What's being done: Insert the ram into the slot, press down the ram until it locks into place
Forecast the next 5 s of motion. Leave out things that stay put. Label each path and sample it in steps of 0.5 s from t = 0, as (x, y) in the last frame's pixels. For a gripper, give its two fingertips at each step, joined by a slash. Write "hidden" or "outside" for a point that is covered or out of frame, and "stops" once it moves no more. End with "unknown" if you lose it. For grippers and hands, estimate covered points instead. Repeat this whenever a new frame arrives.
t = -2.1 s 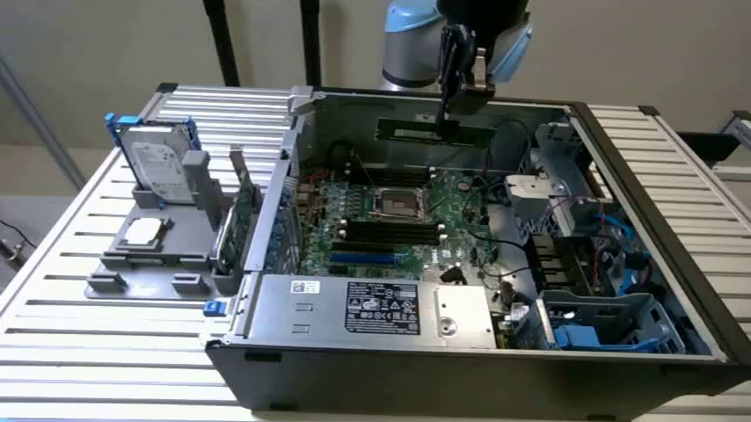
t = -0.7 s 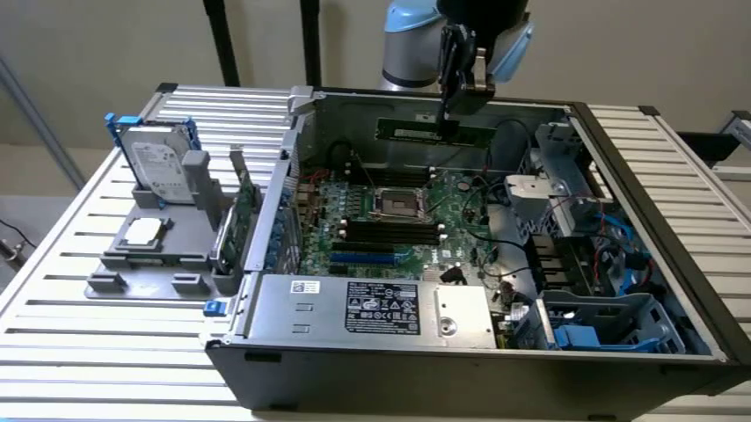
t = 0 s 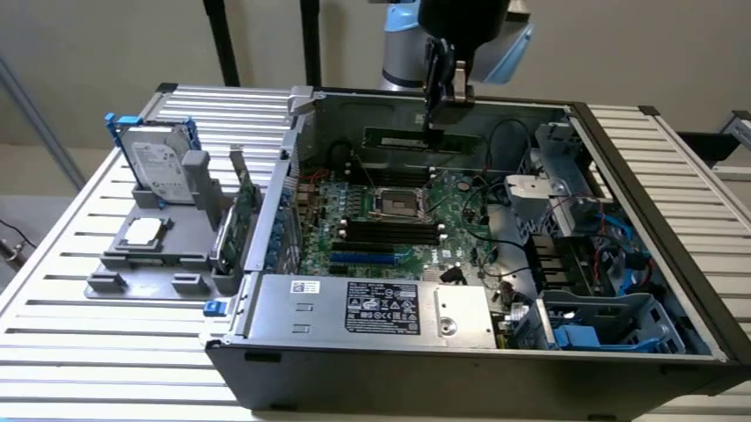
green RAM stick: (421, 141) (406, 145) (396, 150) (395, 156) (395, 163) (395, 170) (396, 177) (398, 184) (399, 191) (399, 196) (399, 202)
gripper: (428, 140)/(429, 142) (413, 144)/(413, 146) (402, 150)/(402, 151) (400, 156)/(400, 158) (402, 162)/(402, 164) (404, 170)/(404, 172) (405, 178)/(406, 179) (407, 185)/(407, 186) (408, 191)/(408, 192) (407, 196)/(408, 197) (407, 201)/(407, 202)

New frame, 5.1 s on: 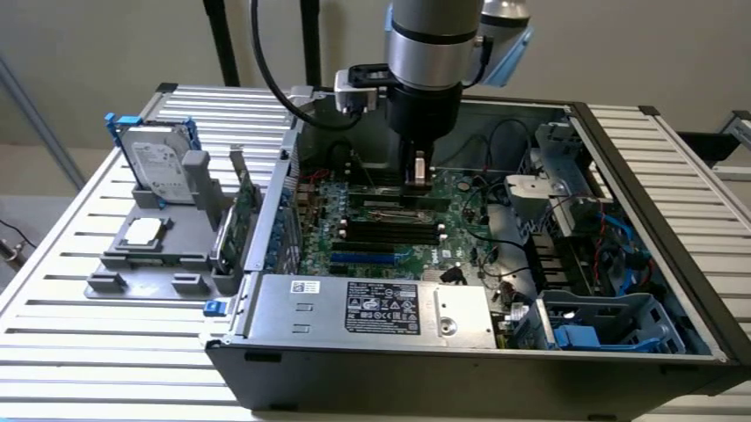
green RAM stick: (399, 203) (399, 206) (398, 209) (398, 212) (398, 215) (397, 218) (396, 220) (394, 223) stops
gripper: (407, 202)/(407, 204) (406, 207)/(406, 208) (405, 210)/(406, 212) (405, 212)/(405, 214) (405, 214)/(405, 216) (403, 217)/(403, 219) (403, 220)/(403, 222) stops

